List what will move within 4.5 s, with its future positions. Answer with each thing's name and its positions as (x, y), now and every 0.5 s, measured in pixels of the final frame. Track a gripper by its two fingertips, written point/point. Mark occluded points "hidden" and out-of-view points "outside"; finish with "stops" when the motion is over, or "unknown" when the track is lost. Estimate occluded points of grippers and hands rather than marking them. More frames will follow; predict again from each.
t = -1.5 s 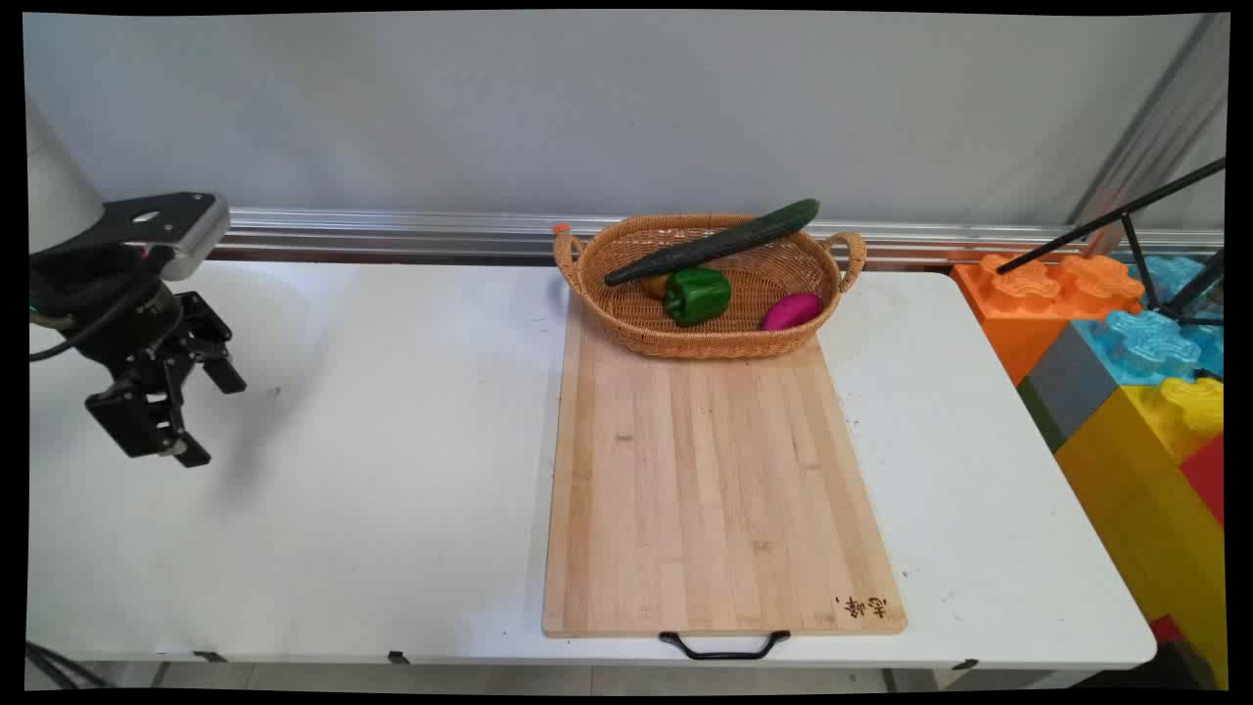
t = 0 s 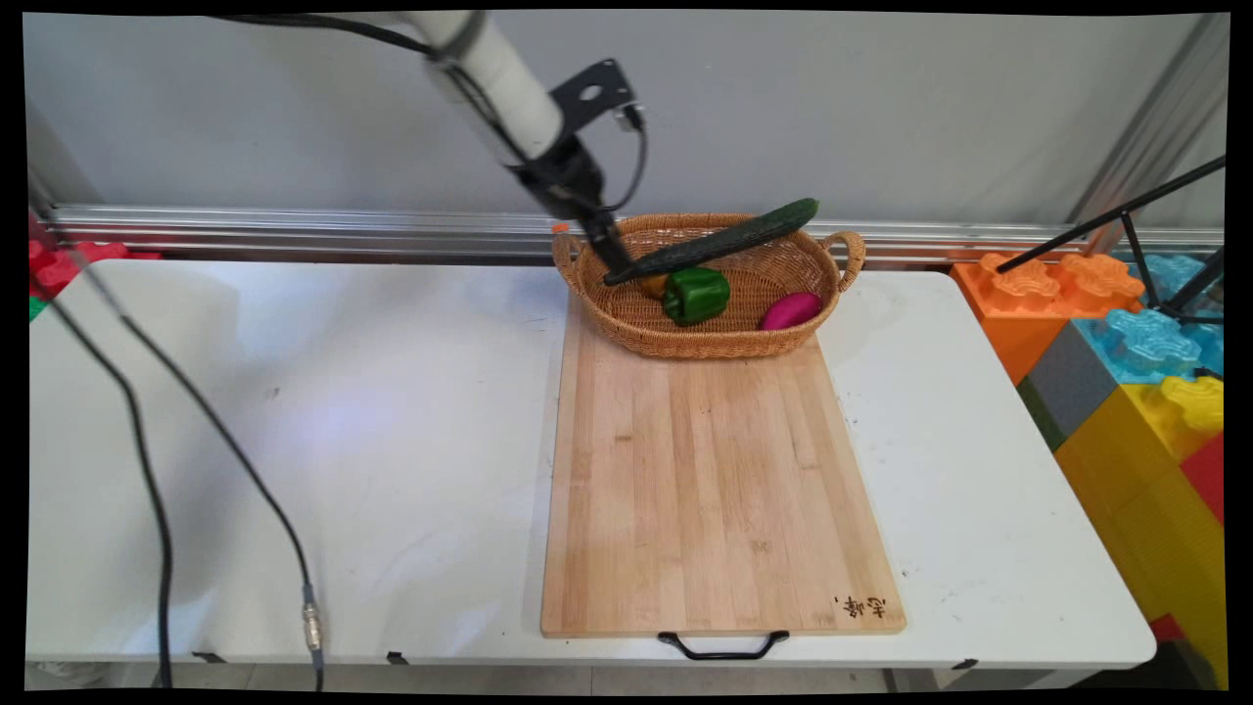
long green cucumber: (717, 243) (717, 243) (717, 243) (732, 233) (758, 217) (783, 201) (811, 290) (757, 400) (731, 449) (722, 466)
black robot gripper: (623, 272)/(623, 239) (690, 263)/(683, 230) (727, 254)/(716, 225) (752, 241)/(740, 214) (778, 225)/(767, 199) (805, 209)/(793, 183) (838, 300)/(824, 272) (783, 417)/(773, 386) (754, 469)/(746, 435) (742, 488)/(734, 448)

